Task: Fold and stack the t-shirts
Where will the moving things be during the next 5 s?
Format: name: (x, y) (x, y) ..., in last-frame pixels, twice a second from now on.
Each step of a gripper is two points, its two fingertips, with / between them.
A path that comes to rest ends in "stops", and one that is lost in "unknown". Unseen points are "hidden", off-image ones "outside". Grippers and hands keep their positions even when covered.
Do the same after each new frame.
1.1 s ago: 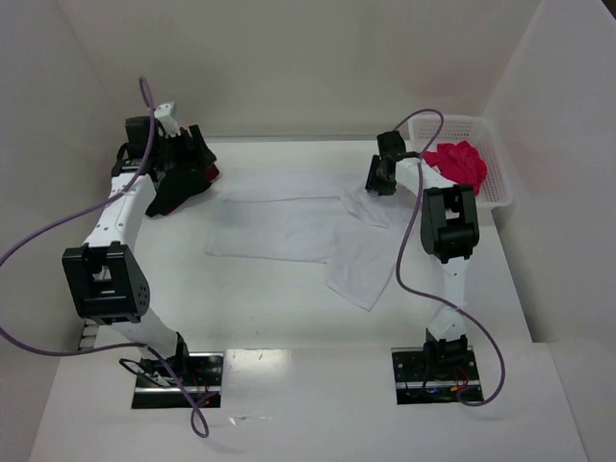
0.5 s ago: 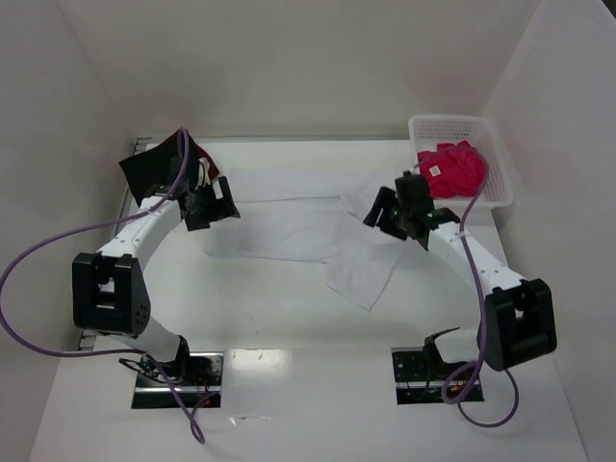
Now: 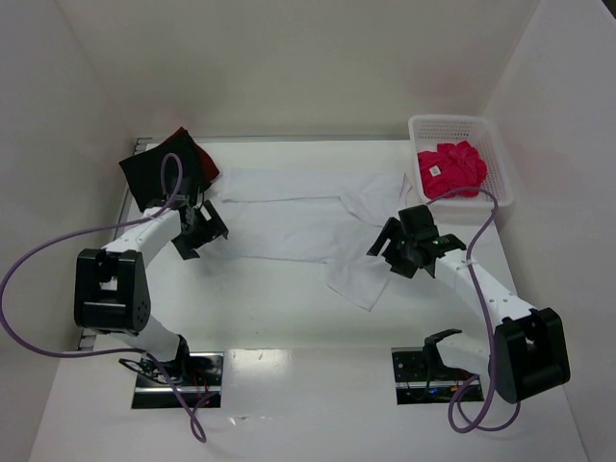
white t-shirt: (319, 223) (319, 223) (319, 223) (319, 223) (319, 223) (319, 223) (318, 220) (315, 211) (314, 201) stops
robot's left gripper: (199, 255)/(224, 238) (200, 256)/(218, 243) (205, 250)/(209, 248) (207, 249)/(207, 249) (207, 249)/(207, 249) (207, 249)/(207, 249) (206, 246)/(206, 246) (201, 220)/(201, 220) (207, 185)/(207, 185) (211, 177)/(219, 173) (203, 165)/(227, 153)
robot's right gripper: (369, 253)/(390, 268) (368, 262)/(390, 277) (357, 276)/(381, 289) (356, 286)/(378, 300) (352, 303)/(368, 312) (359, 301)/(369, 307) (365, 297)/(365, 297) (374, 230)/(374, 230) (381, 193)/(381, 193) (370, 171)/(382, 177) (357, 149)/(376, 158)

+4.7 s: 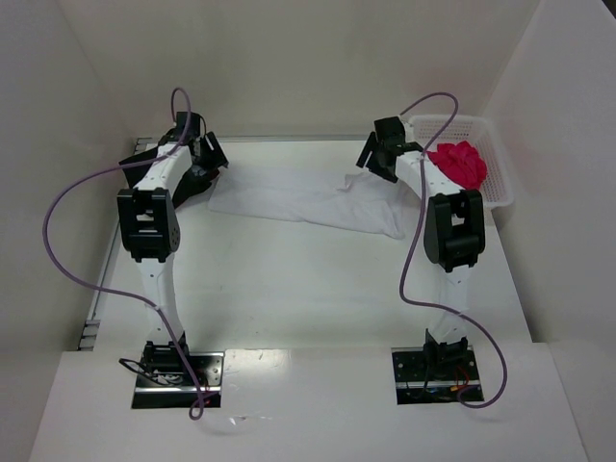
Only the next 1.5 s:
robot's left gripper: (206, 177)/(226, 166) (208, 156)/(233, 147) (224, 158)/(246, 162) (224, 169)/(246, 174)
robot's right gripper: (363, 166)/(384, 176) (360, 177)/(365, 179) (349, 192)/(352, 193) (338, 165)/(343, 167)

